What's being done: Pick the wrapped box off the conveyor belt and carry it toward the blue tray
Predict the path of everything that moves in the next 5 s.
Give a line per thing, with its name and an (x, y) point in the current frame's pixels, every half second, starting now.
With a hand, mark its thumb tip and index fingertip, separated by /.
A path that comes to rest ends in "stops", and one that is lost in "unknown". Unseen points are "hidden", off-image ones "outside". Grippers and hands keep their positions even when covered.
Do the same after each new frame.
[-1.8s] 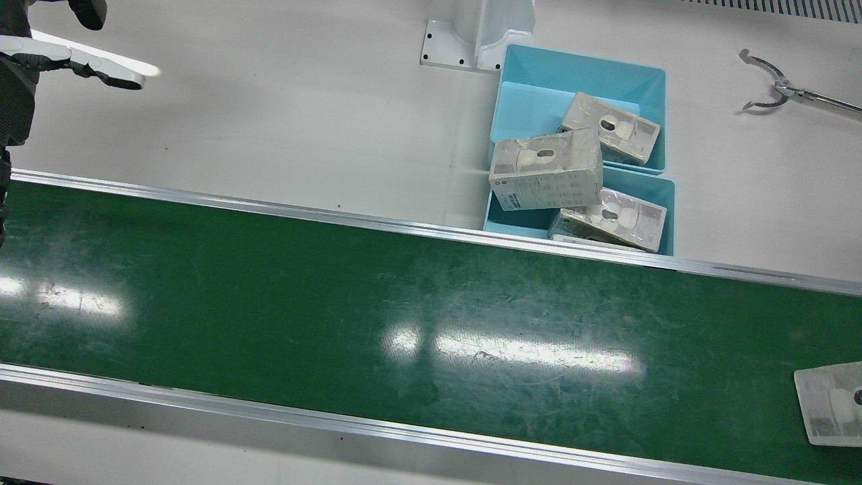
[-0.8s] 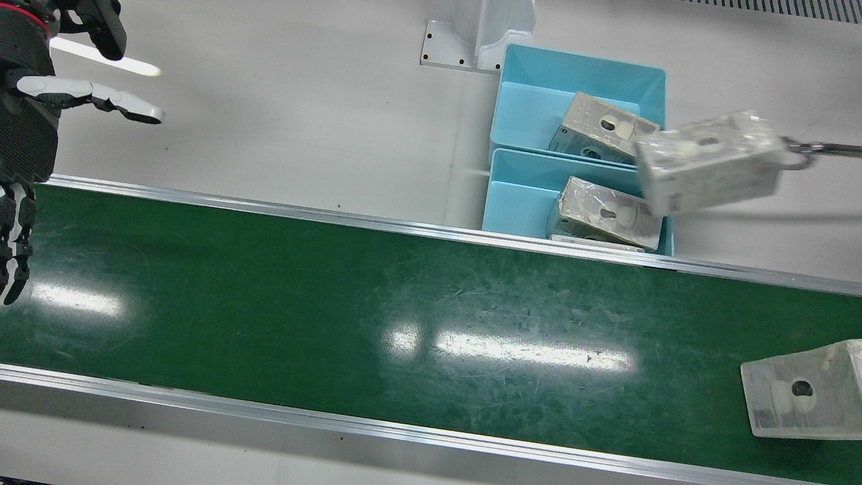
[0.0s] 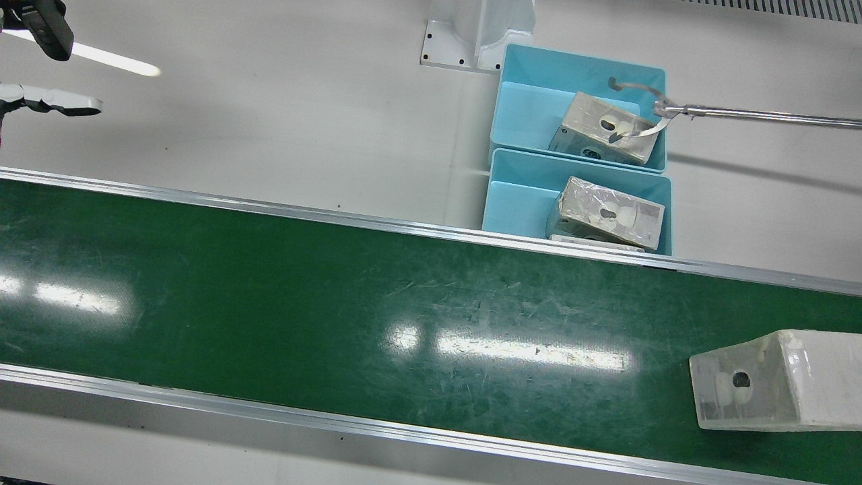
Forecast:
large white plastic-wrapped box: (788, 381) (764, 377) (741, 373) (712, 369) (684, 365) (655, 361) (626, 357) (597, 353) (565, 348) (534, 344) (503, 340)
small wrapped carton: (606, 131) (718, 169) (830, 206) hidden hidden hidden hidden hidden hidden hidden hidden
small wrapped carton: (607, 216) (607, 216) (607, 216) (607, 216) (607, 216) (607, 215) (584, 210) (563, 205) (557, 206) (552, 207) (548, 206)
long metal reacher tongs: (721, 113) hidden hidden hidden hidden (709, 205) (761, 127) (811, 52) (774, 81) (738, 110) (709, 143)
white and black five-fingered robot hand: (101, 106)/(0, 283) (87, 122)/(0, 300) (74, 137)/(0, 317) (75, 137)/(0, 317) (76, 137)/(0, 317) (77, 137)/(0, 316) (79, 130)/(0, 310) (81, 123)/(0, 303) stops

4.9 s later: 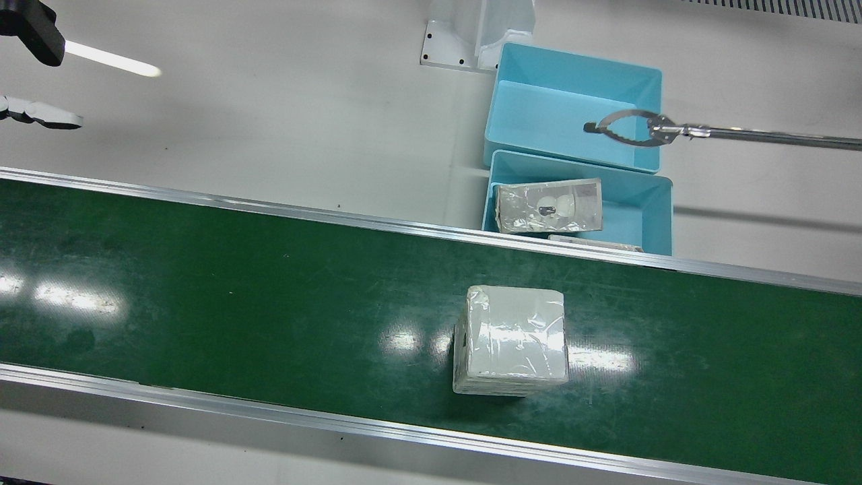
large white plastic-wrapped box: (510, 341) (480, 336) (451, 332) (423, 329) (395, 325) (371, 322) (348, 319) (311, 314) (274, 309) (242, 304) (213, 300)
small wrapped carton: (548, 207) (547, 203) (575, 194) (622, 182) (669, 170) (759, 213) (854, 265) hidden hidden hidden hidden
long metal reacher tongs: (711, 132) (703, 174) (717, 184) (745, 174) (774, 163) (781, 141) (784, 116) stops
white and black five-fingered robot hand: (82, 121)/(0, 302) (86, 111)/(0, 292) (95, 123)/(6, 309) (106, 151)/(15, 343) (118, 178)/(24, 377) (130, 185)/(32, 387) (143, 188)/(40, 392) (159, 194)/(61, 393) (175, 201)/(82, 394) (184, 204)/(94, 395) (190, 205)/(101, 396)

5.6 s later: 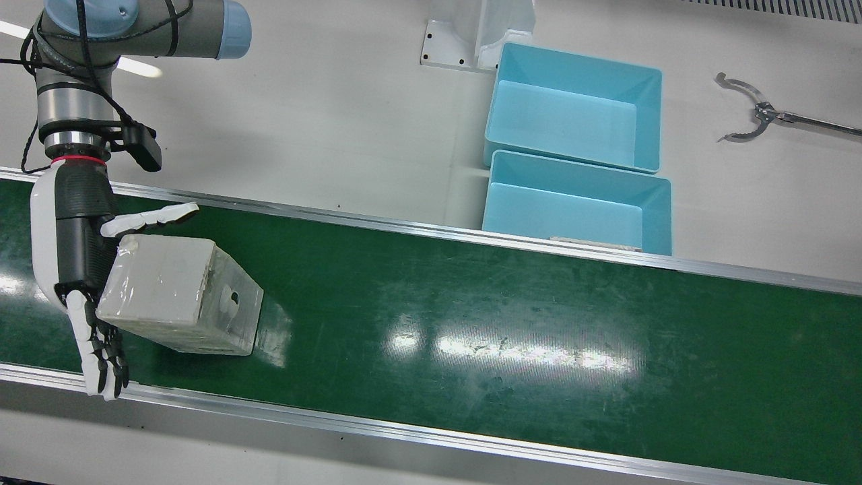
large white plastic-wrapped box: (181, 295) (162, 293) (148, 278) (136, 270) (152, 219) (241, 160) (363, 111) (486, 63) (532, 65) (536, 94) (539, 110)
white and black five-fingered robot hand: (197, 206)/(109, 397) (196, 206)/(108, 397) (191, 223)/(150, 347) (177, 219)/(147, 327) (192, 158)/(157, 280) (269, 100)/(245, 220) (371, 65)/(369, 167) (473, 29)/(493, 114) (512, 34)/(540, 110) (516, 63)/(543, 132) (519, 78)/(545, 144)

